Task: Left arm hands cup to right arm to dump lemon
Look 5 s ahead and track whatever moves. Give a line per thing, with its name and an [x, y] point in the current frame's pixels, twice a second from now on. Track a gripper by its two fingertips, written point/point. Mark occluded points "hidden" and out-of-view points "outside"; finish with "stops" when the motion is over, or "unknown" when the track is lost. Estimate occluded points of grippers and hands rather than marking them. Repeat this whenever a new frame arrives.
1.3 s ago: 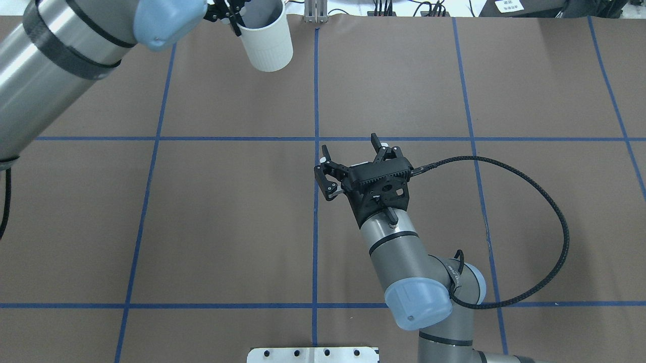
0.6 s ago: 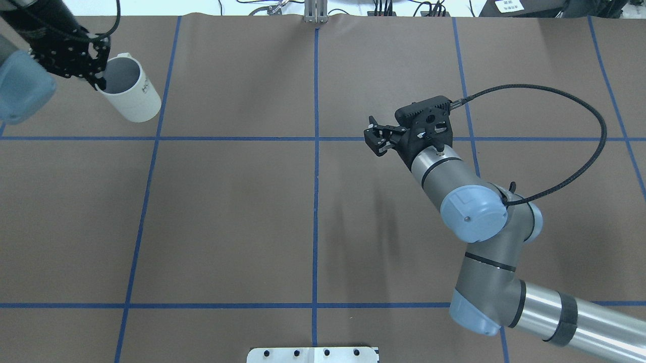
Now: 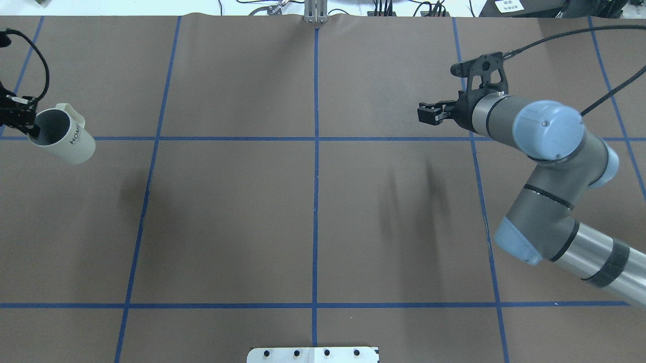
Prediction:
white mug: [64, 135] [59, 144] [56, 154] [61, 162] stops
robot's left gripper: [36, 133]/[38, 133] [26, 150]/[27, 150] [28, 153]/[30, 153] [36, 161]/[41, 160] [19, 157]/[54, 155] outside/[10, 127] outside outside outside outside outside
robot's right gripper: [422, 108]/[457, 97] [447, 108]/[482, 99] [459, 111]/[493, 103] [461, 114]/[494, 107] [476, 113]/[509, 107] [540, 111]/[575, 106] [640, 135]/outside outside outside stops

